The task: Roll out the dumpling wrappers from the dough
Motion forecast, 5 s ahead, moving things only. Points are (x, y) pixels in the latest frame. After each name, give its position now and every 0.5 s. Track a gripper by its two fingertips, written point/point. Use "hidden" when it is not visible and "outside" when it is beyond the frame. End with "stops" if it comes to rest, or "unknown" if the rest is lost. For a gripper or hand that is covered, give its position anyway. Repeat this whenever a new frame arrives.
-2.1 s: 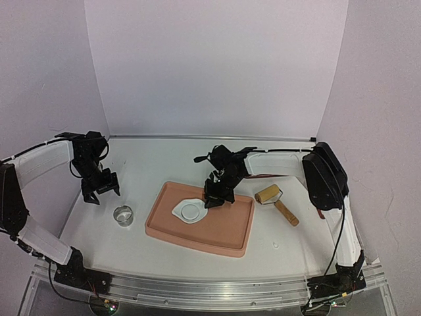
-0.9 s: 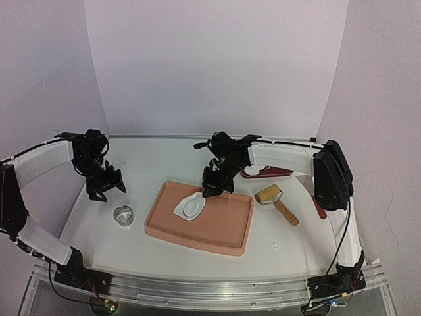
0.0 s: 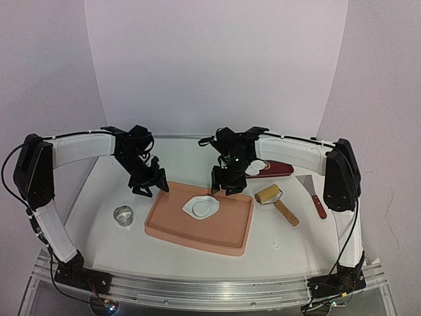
left gripper: (152, 197)/(168, 192) (172, 204)/(183, 200) (180, 208)/(187, 206) (182, 211)/(187, 209) (184, 206)/(188, 205) (186, 202)/(188, 200) (187, 198)/(189, 196) (187, 197)/(189, 196) (188, 197)/(190, 195) (194, 196)/(196, 195) (200, 199)/(202, 197)
right gripper: (212, 194)/(226, 195) (216, 191)/(219, 192) (197, 202)/(199, 203) (196, 207)/(199, 208) (196, 208)/(199, 209) (196, 209)/(199, 210) (196, 210)/(199, 211) (195, 208)/(197, 208) (195, 201)/(199, 202) (202, 190)/(211, 194) (205, 184)/(217, 189)

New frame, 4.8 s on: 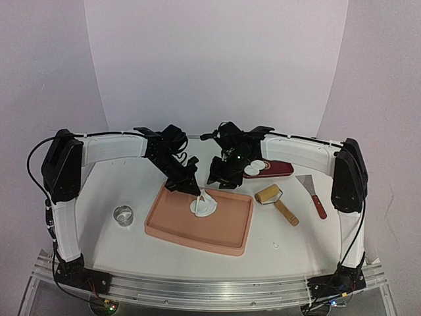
left gripper: (199, 196)/(201, 194) (199, 203)/(201, 201) (197, 207)/(199, 205) (196, 207)/(198, 205) (183, 205)/(189, 203) (181, 207)/(186, 205) (187, 208)/(190, 206) (192, 209)/(195, 207) (195, 210)/(197, 208) stops
right gripper: (207, 184)/(219, 188) (201, 188)/(212, 194) (196, 195)/(204, 202) (199, 202)/(202, 204) (211, 206)/(213, 208) (207, 209)/(209, 211) (205, 210)/(208, 212) (205, 210)/(208, 212) (205, 210)/(208, 212) (205, 210)/(208, 212) (211, 201)/(214, 203)

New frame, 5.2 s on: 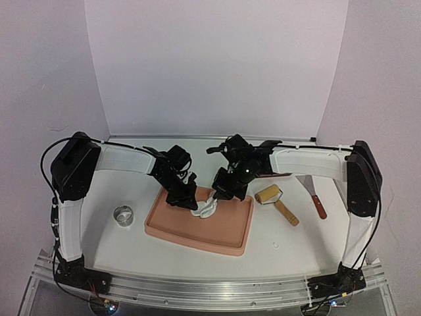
white dough sheet with cut-out hole: (209, 205) (217, 202) (222, 201) (229, 201) (237, 203) (247, 189) (258, 173) (292, 195) (277, 212) (250, 208) (239, 216)
left gripper: (196, 210)/(198, 209) (196, 210)/(198, 209) (196, 210)/(198, 209) (196, 208)/(199, 206) (195, 205)/(200, 203) (177, 190)/(189, 187) (154, 172)/(174, 168) (115, 171)/(142, 164) (108, 172)/(136, 166) (110, 172)/(137, 166) (111, 173)/(139, 168)
right gripper: (213, 197)/(216, 199) (226, 197)/(228, 199) (234, 196)/(236, 198) (238, 195)/(240, 197) (241, 194)/(243, 196) (250, 180)/(253, 182) (261, 162)/(263, 165) (295, 184)/(298, 186) (279, 201)/(281, 202) (253, 196)/(255, 198) (240, 205)/(242, 206)

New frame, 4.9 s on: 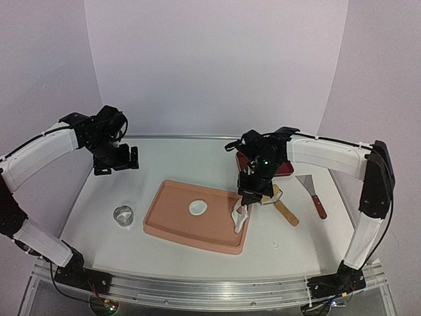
white dough sheet with cut-out hole: (239, 215) (236, 220) (236, 213) (236, 206) (226, 212) (229, 208) (233, 205) (237, 199) (237, 187) (243, 192) (243, 185)
left gripper: (111, 173)/(139, 168) (111, 173)/(139, 167) (114, 171)/(141, 165) (117, 169)/(143, 164) (134, 171)/(157, 166) (167, 181)/(186, 177) (199, 191)/(214, 188) (224, 199)/(235, 197) (223, 199)/(234, 197) (218, 190)/(234, 188) (227, 193)/(239, 190)
right gripper: (241, 204)/(243, 205) (238, 212)/(240, 213) (236, 202)/(249, 205) (235, 193)/(258, 199) (231, 206)/(253, 210) (232, 200)/(255, 206) (232, 193)/(257, 203) (231, 184)/(256, 196) (229, 170)/(258, 184) (243, 175)/(265, 191) (240, 168)/(263, 185)

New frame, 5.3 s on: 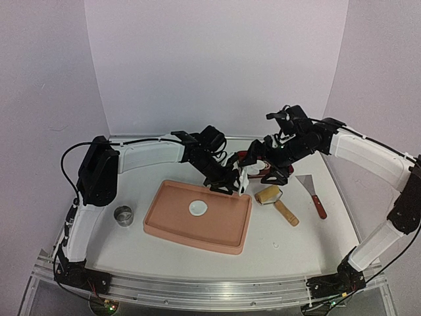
white dough sheet with cut-out hole: (243, 181) (246, 197) (247, 207) stops
metal scraper with wooden handle: (312, 194) (312, 194) (312, 194) (312, 194) (312, 195) (317, 195) (306, 171) (289, 147) (244, 135) (224, 139) (222, 138)
left gripper: (232, 194)/(242, 192) (229, 193)/(240, 192) (219, 189)/(234, 188) (195, 179)/(221, 179) (191, 178)/(217, 180) (192, 173)/(218, 175) (197, 161)/(221, 159) (202, 148)/(224, 143) (209, 138)/(225, 129) (217, 136)/(227, 128) (222, 130)/(224, 128)
right gripper: (239, 165)/(261, 182) (244, 155)/(267, 172) (263, 160)/(288, 174) (304, 185)/(329, 196) (311, 200)/(327, 206) (313, 210)/(321, 213) (302, 188)/(310, 191) (287, 166)/(294, 169) (244, 158)/(253, 160) (223, 162)/(232, 164) (221, 161)/(230, 163)

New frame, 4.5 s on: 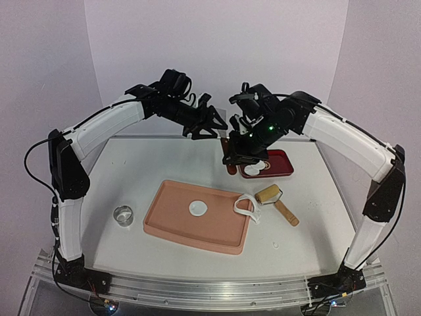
metal scraper with wooden handle: (224, 139) (222, 138) (224, 137) (210, 126) (197, 112) (195, 102) (197, 101) (192, 96) (188, 90) (184, 87) (183, 88)
left gripper: (217, 136)/(228, 128) (222, 131)/(224, 128) (222, 130)/(224, 128) (205, 119)/(207, 116) (188, 106)/(190, 103) (185, 97)/(186, 95) (188, 96)/(190, 94) (184, 91)/(185, 88) (179, 85)/(180, 83) (176, 82)/(177, 79) (175, 83)/(177, 80)
right gripper: (223, 162)/(232, 164) (221, 161)/(230, 163) (232, 146)/(255, 153) (240, 125)/(254, 140) (241, 108)/(247, 131) (227, 102)/(231, 126) (216, 92)/(220, 115) (210, 94)/(214, 115) (203, 96)/(207, 116) (200, 92)/(202, 108) (198, 89)/(200, 102)

